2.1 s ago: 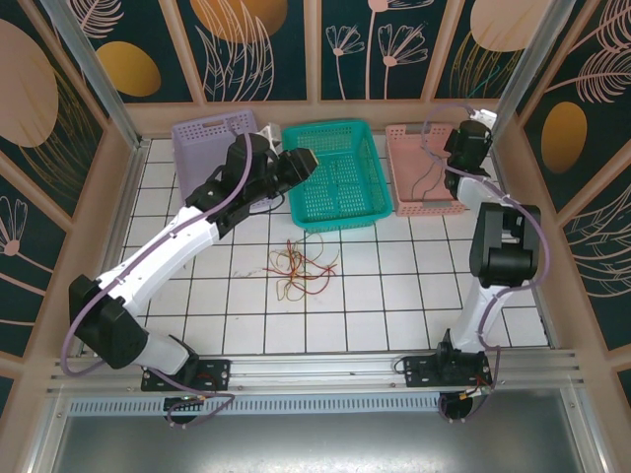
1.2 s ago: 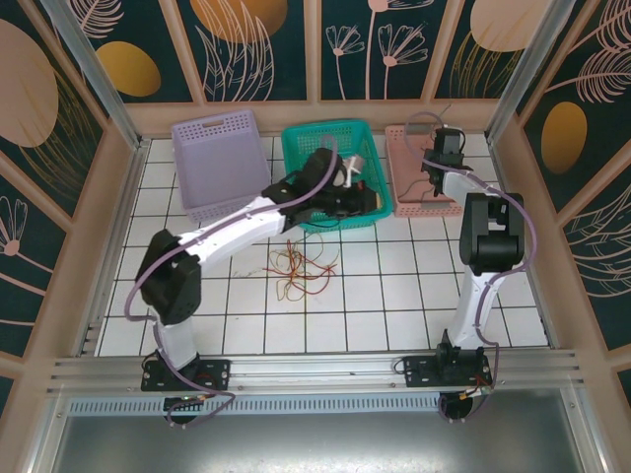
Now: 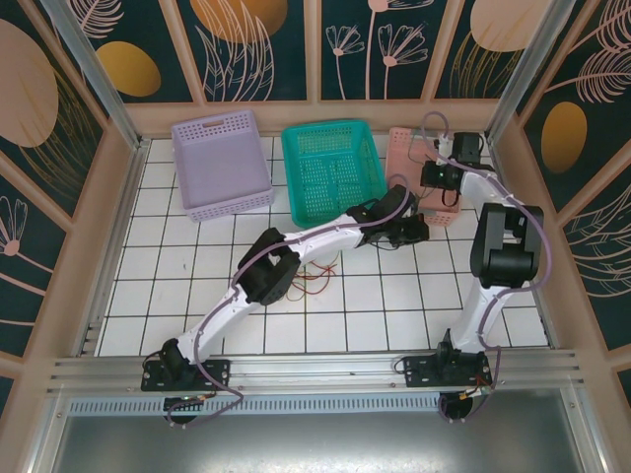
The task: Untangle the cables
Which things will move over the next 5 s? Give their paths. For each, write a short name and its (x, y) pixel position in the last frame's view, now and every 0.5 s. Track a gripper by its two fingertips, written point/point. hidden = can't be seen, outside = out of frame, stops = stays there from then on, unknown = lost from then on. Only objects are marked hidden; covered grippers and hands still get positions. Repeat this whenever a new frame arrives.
green cable: (422, 174) (420, 175) (423, 176) (432, 177) (440, 178) stops
robot's left gripper: (426, 235)/(426, 235) (426, 232)/(427, 232) (426, 228)/(427, 228) (409, 184)/(413, 182) (356, 180)/(365, 174) (278, 215)/(287, 208) (270, 265)/(279, 254) (277, 258)/(287, 247) (281, 257)/(293, 245) (282, 261)/(295, 249) (287, 264)/(301, 254)
robot's right gripper: (425, 175)/(425, 175) (421, 185)/(421, 185) (425, 182)/(426, 182) (441, 176)/(444, 178) (445, 164)/(454, 168) (412, 141)/(420, 142) (317, 275)/(327, 267) (315, 273)/(321, 268) (314, 265)/(325, 253) (315, 268)/(324, 256) (323, 268)/(338, 259)

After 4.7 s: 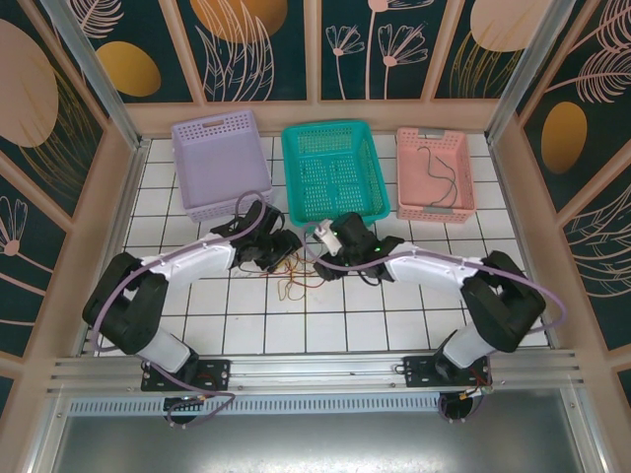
red cable: (307, 270) (308, 274) (315, 267) (317, 269) (318, 270) (325, 268) (335, 264) (342, 260) (345, 255) (355, 244) (375, 223)
red cable: (294, 268) (294, 269) (298, 262) (298, 264) (299, 264) (305, 267) (315, 273) (322, 275) (324, 270) (316, 267) (293, 272)
yellow cable: (289, 278) (288, 281) (293, 272) (294, 274) (294, 275) (299, 277) (309, 280) (315, 281) (315, 278) (302, 274) (275, 277)
yellow cable: (301, 258) (301, 260) (304, 254) (304, 256) (304, 256) (308, 259) (315, 265) (321, 268) (323, 265) (325, 258) (330, 251)
robot's left gripper: (284, 260)/(298, 248) (295, 264)/(300, 261) (296, 254)/(297, 253) (296, 258)/(296, 257) (297, 258)/(297, 257) (275, 263)/(279, 259) (264, 265)/(272, 256) (320, 274)/(331, 268) (313, 278)/(336, 276) (299, 270)/(300, 270) (258, 272)/(259, 272)
robot's right gripper: (319, 265)/(332, 254) (326, 268)/(340, 262) (334, 267)/(347, 271) (331, 272)/(339, 280) (323, 276)/(326, 280) (342, 262)/(342, 262) (360, 254)/(360, 254) (359, 248)/(359, 248) (358, 244)/(358, 244) (375, 238)/(376, 239) (402, 223)/(402, 223)

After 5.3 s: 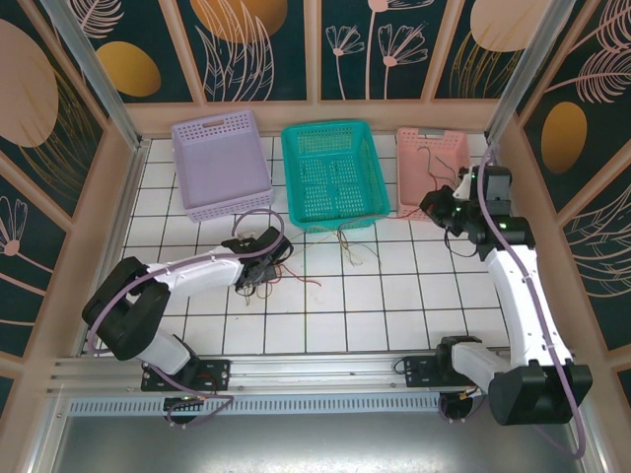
red cable: (387, 211) (421, 172) (379, 158) (342, 162) (336, 168) (330, 174) stops
red cable: (280, 275) (275, 265) (274, 266) (274, 267) (274, 267) (274, 267) (274, 267) (274, 267) (274, 267) (277, 273) (293, 271)
yellow cable: (332, 246) (305, 244) (296, 245) stops
robot's left gripper: (253, 273)/(254, 272) (252, 273)/(253, 273) (247, 258)/(269, 251) (242, 248)/(265, 238) (239, 254)/(262, 242) (235, 266)/(255, 250) (244, 265)/(261, 252) (248, 262)/(262, 254) (247, 264)/(261, 257) (248, 270)/(265, 262) (254, 268)/(255, 267)
robot's right gripper: (423, 203)/(423, 203) (462, 158)/(463, 159) (402, 141)/(403, 142) (348, 146)/(349, 146) (330, 142)/(340, 149) (338, 156)/(352, 162) (315, 256)/(326, 260) (302, 265)/(311, 283) (288, 253)/(291, 270) (288, 261)/(288, 262) (316, 264)/(316, 264)

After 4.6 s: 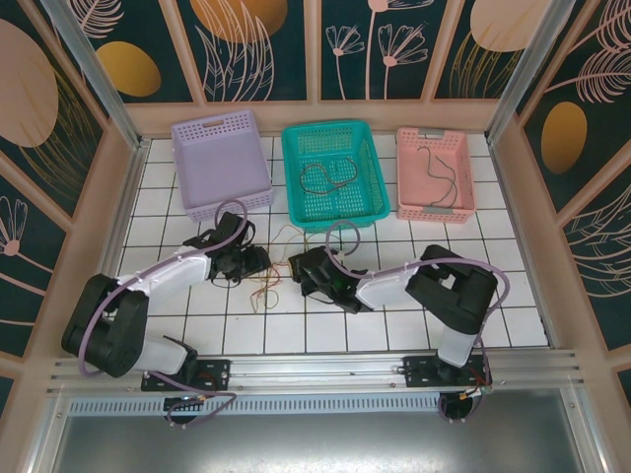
red cable: (279, 274) (296, 270) (349, 245) (410, 180) (383, 155) (356, 157) (344, 168) (334, 178) (331, 186) stops
yellow cable: (260, 284) (251, 282) (253, 278) (254, 275) (254, 274) (254, 273) (254, 273) (254, 273) (254, 273) (258, 271) (271, 257)
robot's left gripper: (250, 270)/(265, 264) (252, 267)/(253, 267) (243, 265)/(244, 265) (240, 267)/(240, 266) (239, 249)/(256, 241) (242, 239)/(261, 229) (242, 241)/(260, 230) (240, 243)/(258, 231) (234, 259)/(252, 249) (244, 264)/(245, 263) (273, 234)/(273, 234)
robot's right gripper: (291, 261)/(291, 261) (327, 262)/(327, 262) (402, 237)/(402, 237) (457, 174)/(457, 174) (401, 136)/(402, 135) (371, 126)/(371, 126) (351, 142)/(351, 143) (344, 141)/(354, 146) (327, 174)/(338, 175) (304, 241)/(314, 241) (319, 236)/(329, 237)

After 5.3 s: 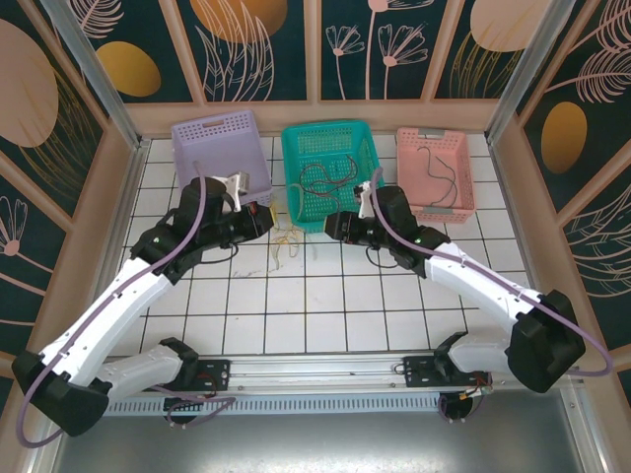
yellow cable: (283, 239) (291, 262) (300, 284) (302, 288) (303, 287) (298, 282) (289, 280) (275, 282) (260, 284) (252, 285) (254, 284)
yellow cable: (293, 224) (304, 247) (315, 271) (317, 275) (317, 273) (315, 268) (309, 268) (299, 274) (289, 281) (284, 284) (288, 282)
robot's left gripper: (273, 216)/(273, 216) (278, 252)/(278, 252) (293, 270)/(294, 270) (299, 270)/(299, 270) (299, 267)/(300, 267) (287, 263)/(288, 263) (261, 267)/(264, 267) (244, 274)/(252, 271) (239, 267)/(260, 258) (231, 261)/(249, 254) (241, 250)/(263, 250)
robot's right gripper: (326, 223)/(336, 225) (320, 226)/(333, 229) (322, 255)/(333, 264) (334, 261)/(341, 276) (334, 264)/(336, 282) (349, 255)/(349, 255) (382, 252)/(382, 252) (373, 258)/(375, 261) (302, 275)/(317, 278) (300, 281)/(301, 281) (314, 283)/(315, 283)

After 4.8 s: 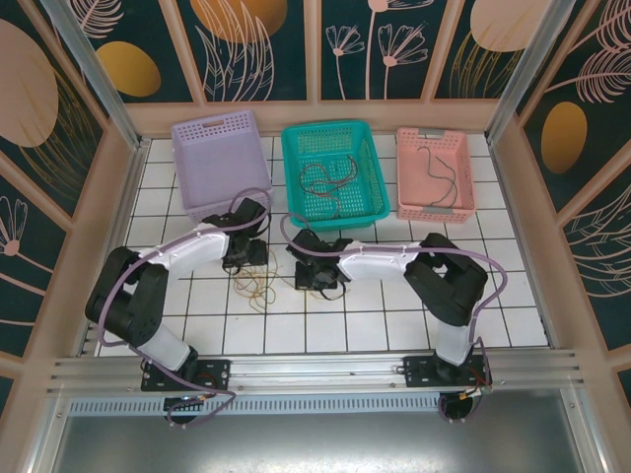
yellow cable: (252, 285) (255, 283) (264, 282) (271, 274) (277, 257) (283, 239) (249, 245) (242, 221) (226, 155) (188, 132) (179, 136)
yellow cable: (285, 284) (294, 280) (303, 279) (321, 275) (352, 266) (384, 256) (380, 262) (372, 256) (352, 246) (382, 232) (392, 236)
robot's left gripper: (237, 260)/(258, 258) (245, 249)/(268, 251) (250, 258)/(264, 258) (247, 261)/(248, 260) (218, 244)/(219, 244) (177, 221)/(178, 221) (128, 206)/(129, 205) (126, 167)/(127, 166) (171, 83)/(171, 83) (29, 29)/(29, 28) outside
robot's right gripper: (307, 282)/(308, 282) (327, 275)/(327, 275) (335, 274)/(335, 274) (345, 263)/(346, 263) (399, 249)/(399, 249) (458, 251)/(458, 251) (464, 254)/(465, 254) (460, 252)/(460, 252) (427, 247)/(427, 247) (456, 258)/(456, 258) (485, 266)/(485, 266)

